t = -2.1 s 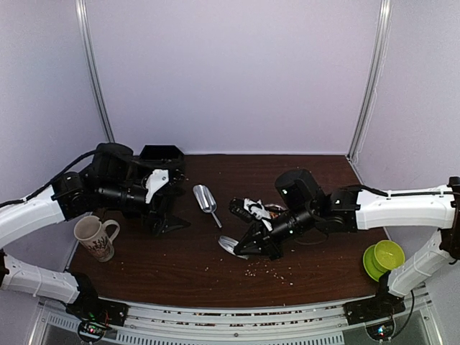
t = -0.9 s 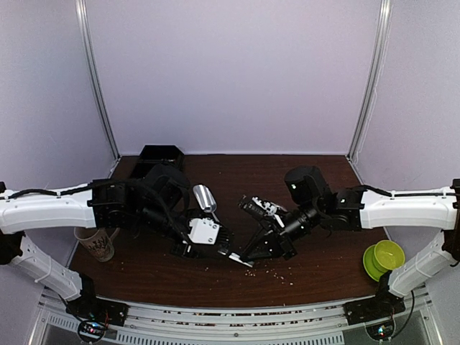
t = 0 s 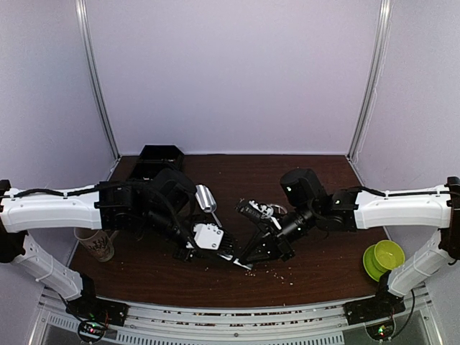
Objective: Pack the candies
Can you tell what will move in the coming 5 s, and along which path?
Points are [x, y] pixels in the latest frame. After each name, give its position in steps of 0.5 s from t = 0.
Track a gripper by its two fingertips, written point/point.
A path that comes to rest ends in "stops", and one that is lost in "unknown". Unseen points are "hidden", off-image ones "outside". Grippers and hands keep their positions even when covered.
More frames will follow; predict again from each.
round metal lid: [235, 261] [237, 262] [251, 252] [261, 246] [263, 253] [259, 257] [256, 261] stops
clear jar of candies: [272, 223] [272, 223] [272, 223] [272, 223] [272, 223] [272, 223] [272, 223] [272, 223] [270, 221] [263, 218] [256, 211]
robot's left gripper: [224, 250]/[221, 259] [224, 253]/[222, 259] [239, 250]/[238, 255] [251, 240]/[251, 243] [252, 252]/[254, 253] [247, 254]/[249, 254] [241, 252]/[248, 254] [224, 226]/[242, 234] [183, 179]/[205, 192] [152, 189]/[176, 203] [153, 185]/[176, 199]
robot's right gripper: [240, 262]/[240, 262] [242, 259]/[241, 257] [263, 218]/[266, 213] [288, 204]/[298, 200] [298, 200]/[308, 196] [298, 201]/[309, 197] [293, 206]/[306, 201] [285, 217]/[298, 212] [271, 237]/[291, 225] [263, 228]/[280, 219] [251, 213]/[268, 204]

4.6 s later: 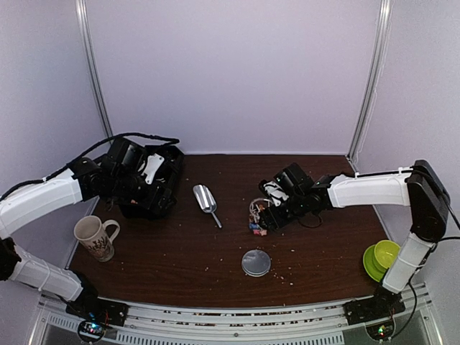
clear jar of candies: [262, 217] [254, 210] stops
robot's left gripper: [152, 188]/[175, 202] [153, 185]/[176, 198] [152, 183]/[175, 196] [147, 179]/[172, 190] [135, 173]/[160, 180] [136, 174]/[160, 181] [135, 170]/[159, 177] [134, 171]/[158, 176] [142, 170]/[167, 171] stops
robot's right gripper: [260, 225]/[276, 216] [251, 213]/[271, 203] [281, 207]/[307, 192] [275, 231]/[295, 211] [254, 252]/[272, 229] [259, 247]/[279, 224] [262, 255]/[281, 232] [255, 256]/[272, 231] [250, 263]/[265, 239] [248, 271]/[266, 250] [246, 272]/[264, 252]

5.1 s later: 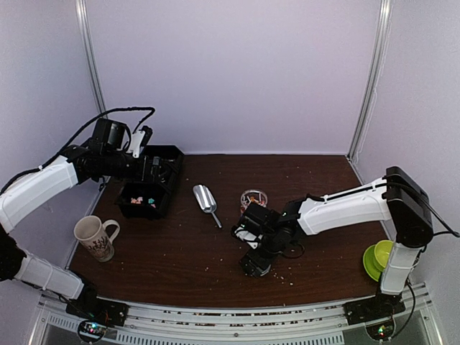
round metal lid: [256, 262] [256, 262] [256, 262] [259, 252] [272, 221] [295, 208] [299, 205] [301, 203] [300, 202] [297, 200] [297, 200]
clear jar of candies: [253, 208] [253, 208] [253, 208] [253, 208] [253, 208] [253, 208] [253, 208] [252, 211] [249, 222] [252, 236] [252, 236]
robot's left gripper: [146, 169]/[169, 172] [145, 169]/[169, 172] [145, 169]/[169, 172] [146, 170]/[170, 173] [167, 169]/[188, 166] [219, 160]/[237, 155] [248, 179]/[262, 172] [260, 190]/[271, 183] [260, 208]/[269, 202] [272, 214]/[281, 212] [243, 184]/[255, 195]
robot's right gripper: [246, 272]/[264, 251] [246, 273]/[264, 252] [246, 273]/[262, 254] [247, 267]/[264, 248] [261, 228]/[280, 212] [284, 215]/[305, 202] [289, 213]/[310, 200] [292, 210]/[314, 197] [292, 209]/[313, 196] [288, 208]/[309, 195] [287, 207]/[308, 193]

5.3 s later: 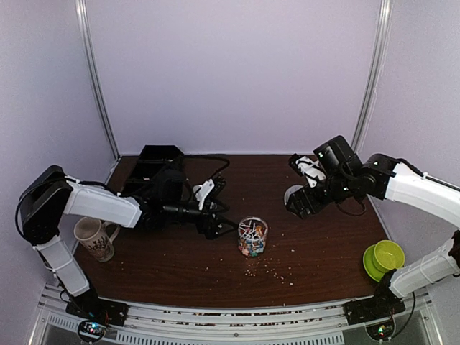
round metal lid: [297, 199] [295, 194] [292, 198] [277, 203] [270, 207] [265, 214] [260, 216] [259, 220] [258, 223] stops
robot's left gripper: [228, 209]/[238, 227] [231, 215]/[239, 236] [233, 229]/[240, 252] [239, 228]/[244, 252] [251, 225]/[252, 251] stops
robot's right gripper: [287, 207]/[308, 193] [285, 203]/[306, 189] [282, 206]/[302, 192] [268, 211]/[288, 195] [262, 217]/[280, 199] [257, 225]/[272, 205] [251, 229]/[266, 209] [249, 231]/[263, 211] stops

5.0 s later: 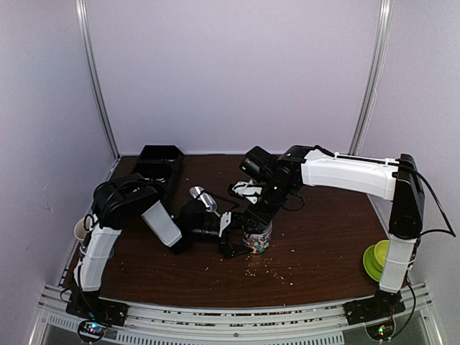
robot's left gripper: [253, 227]/[253, 251] [253, 228]/[253, 251] [254, 228]/[254, 251] [254, 227]/[256, 250] [253, 226]/[256, 249] [253, 224]/[256, 250] [253, 224]/[256, 250] [254, 223]/[257, 250] [259, 225]/[260, 252] [263, 227]/[262, 251] [262, 228]/[261, 251]
robot's right gripper: [248, 231]/[262, 212] [250, 232]/[265, 213] [251, 233]/[266, 215] [251, 232]/[268, 215] [252, 234]/[272, 216] [252, 231]/[272, 213] [256, 234]/[275, 216] [264, 239]/[283, 221] [267, 236]/[286, 217] [262, 219]/[281, 201] [260, 214]/[279, 202]

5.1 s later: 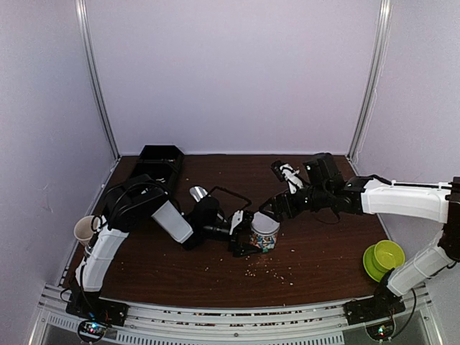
robot's right gripper: [260, 210]/[278, 200] [257, 204]/[269, 201] [260, 212]/[267, 210] [265, 216]/[270, 214] [271, 217]/[275, 216] [275, 219]/[279, 218] [278, 214]/[284, 212] [261, 202]/[268, 200] [259, 208]/[264, 206] stops

